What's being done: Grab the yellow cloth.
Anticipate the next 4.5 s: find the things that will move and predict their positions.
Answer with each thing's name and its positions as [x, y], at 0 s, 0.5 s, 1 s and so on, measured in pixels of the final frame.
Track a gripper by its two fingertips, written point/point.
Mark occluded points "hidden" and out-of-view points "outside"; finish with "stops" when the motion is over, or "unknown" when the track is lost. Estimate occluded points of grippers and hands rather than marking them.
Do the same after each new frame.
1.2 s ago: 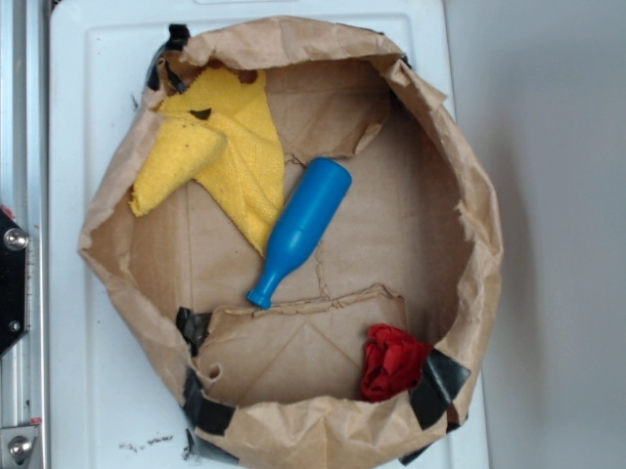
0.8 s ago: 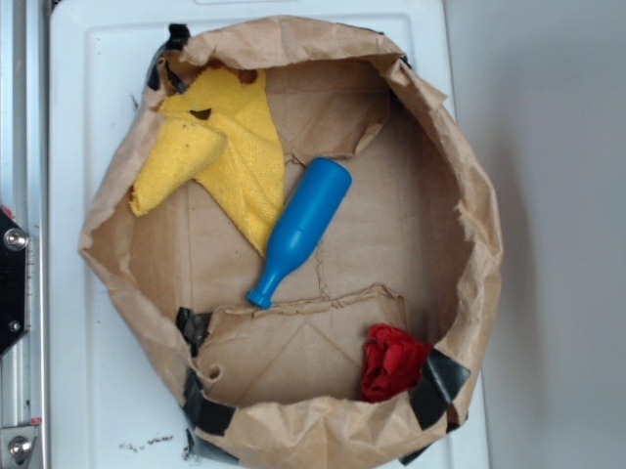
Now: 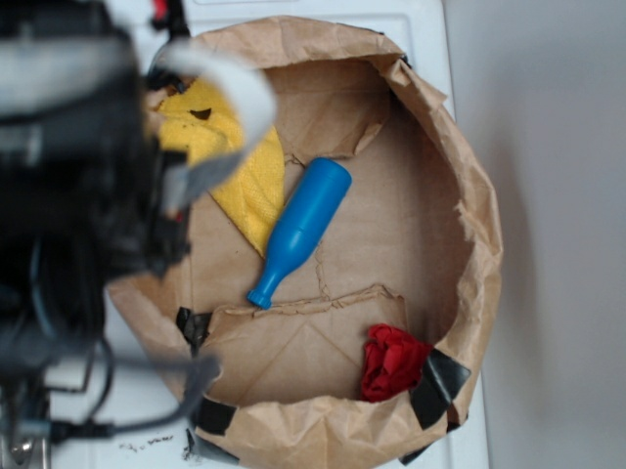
yellow cloth: [217, 151] [217, 151] [217, 151] [217, 151] [217, 151] [205, 165] [193, 178] [172, 186] [201, 171] [289, 139]
blue plastic bottle: [302, 227] [302, 227] [302, 227] [302, 227] [302, 227] [297, 225] [292, 223] [288, 220] [285, 218] [281, 217]
robot gripper: [59, 200]/[166, 200] [225, 101]/[344, 136] [252, 93]/[377, 132] [220, 117]/[311, 156] [191, 147]/[254, 178] [183, 160]/[230, 182] [174, 173]/[205, 186] [154, 177]/[179, 187] [193, 156]/[217, 166] [305, 117]/[329, 127]

